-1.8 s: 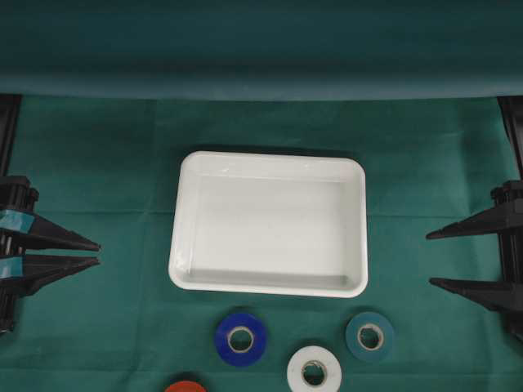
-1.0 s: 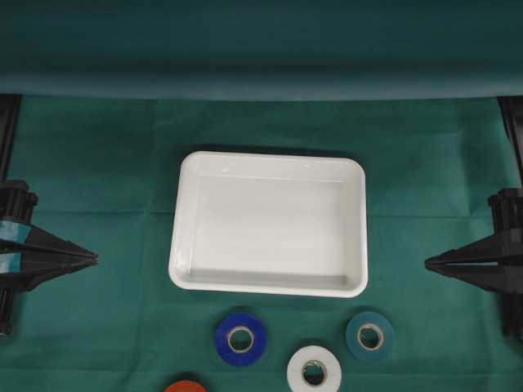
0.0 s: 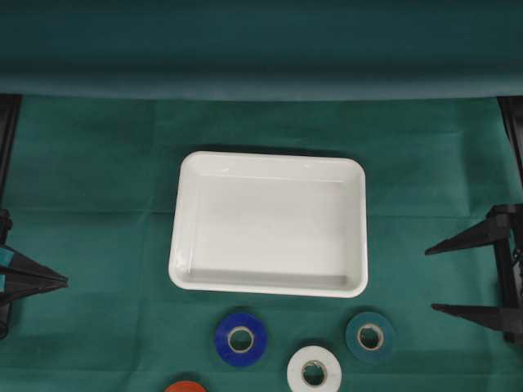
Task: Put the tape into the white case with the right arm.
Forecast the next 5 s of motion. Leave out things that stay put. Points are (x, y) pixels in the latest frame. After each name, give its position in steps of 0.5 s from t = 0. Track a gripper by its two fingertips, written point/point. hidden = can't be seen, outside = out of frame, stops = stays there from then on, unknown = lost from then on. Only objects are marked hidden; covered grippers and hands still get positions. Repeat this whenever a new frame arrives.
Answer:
right gripper: (425, 252)/(431, 306) (428, 270)/(438, 324) (430, 294)/(446, 346) (432, 329)/(455, 377) (420, 337)/(444, 380) (376, 360)/(403, 387) (331, 383)/(359, 390) (286, 390)/(311, 390) (279, 390)/(301, 390) (276, 390)/(292, 390) (273, 390)/(283, 390)

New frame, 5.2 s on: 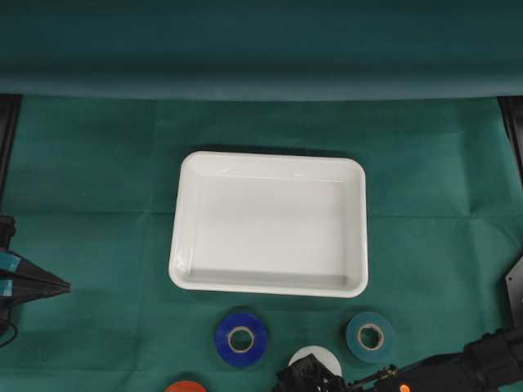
black tape roll: hidden hidden hidden hidden (275, 333) (271, 277) (273, 259) (272, 253) stops
right gripper: (272, 390)/(280, 390) (273, 390)/(281, 390) (274, 390)/(282, 390) (276, 365)/(283, 372) (278, 338)/(283, 351) (277, 275)/(280, 288) (278, 255)/(280, 269) (275, 225)/(278, 267) (321, 223)/(323, 269) (389, 232)/(389, 276) (415, 241)/(416, 285)

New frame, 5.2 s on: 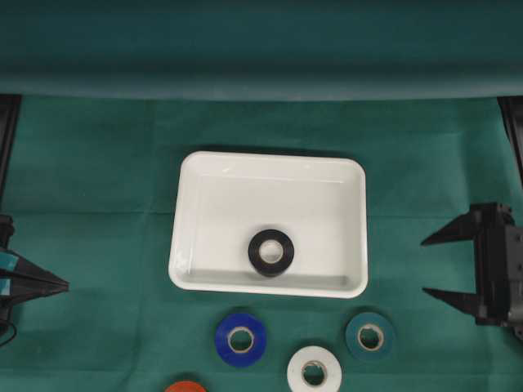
white tape roll: (315, 372) (315, 372) (315, 372) (315, 372) (315, 372) (315, 372) (315, 372) (315, 372) (313, 373) (308, 373) (299, 379)
right gripper: (421, 244)/(422, 289) (422, 298)/(437, 345) (422, 304)/(438, 349) (405, 317)/(422, 362) (364, 340)/(382, 375) (322, 363)/(342, 389) (310, 370)/(330, 390) (310, 371)/(325, 390) (308, 375)/(319, 390) (305, 381)/(315, 390) (297, 390)/(306, 390)

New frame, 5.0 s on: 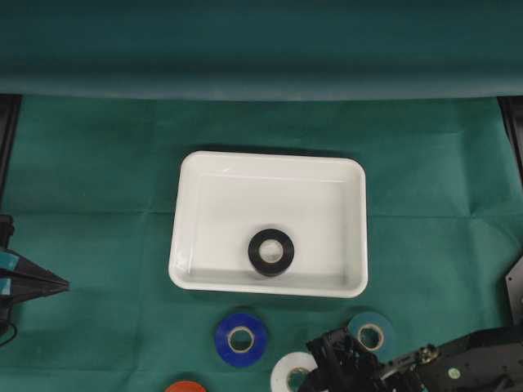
white tape roll: (299, 380) (298, 349) (300, 309) (312, 231) (317, 213) (320, 208) stops
right gripper: (297, 390)/(306, 390) (299, 356)/(307, 364) (303, 313)/(310, 325) (314, 232)/(319, 245) (316, 210)/(319, 231) (316, 202)/(317, 233) (330, 197)/(327, 242) (383, 209)/(381, 251) (399, 217)/(396, 260) (399, 253)/(404, 296) (397, 294)/(411, 337)

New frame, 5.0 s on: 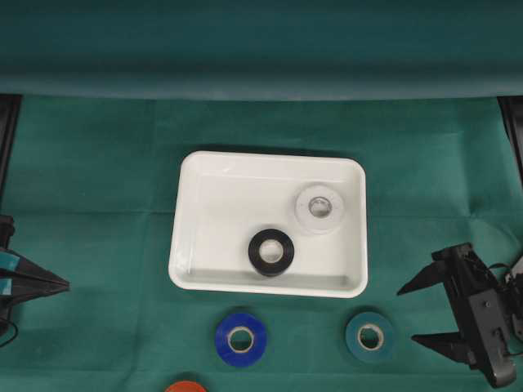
blue tape roll: (240, 339) (240, 339) (240, 339) (240, 339) (240, 339) (240, 339) (240, 339) (241, 339) (239, 338) (226, 342) (223, 330)
right gripper: (397, 294)/(411, 337) (373, 303)/(388, 348) (315, 312)/(329, 357) (282, 319)/(297, 363) (260, 324)/(275, 368) (237, 329)/(252, 372) (236, 332)/(249, 369) (235, 336)/(246, 363) (234, 341)/(241, 352) (222, 350)/(231, 361) (221, 337)/(229, 351)

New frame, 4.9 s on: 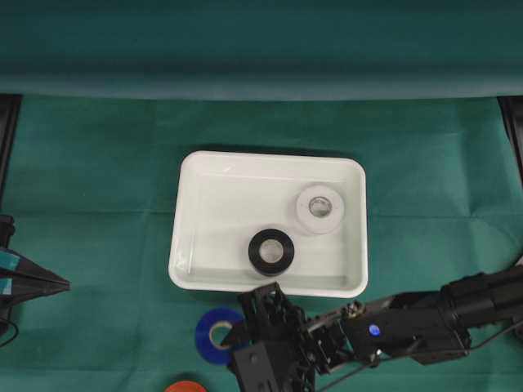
blue tape roll: (223, 336) (223, 306) (222, 276) (221, 252) stops
right gripper: (221, 343)/(229, 355) (221, 308)/(227, 330) (221, 273)/(226, 304) (226, 245)/(229, 283) (250, 239)/(253, 283) (293, 238)/(297, 285) (360, 245)/(365, 291) (392, 254)/(399, 300) (401, 268)/(410, 314) (416, 302)/(431, 349) (418, 308)/(435, 354)

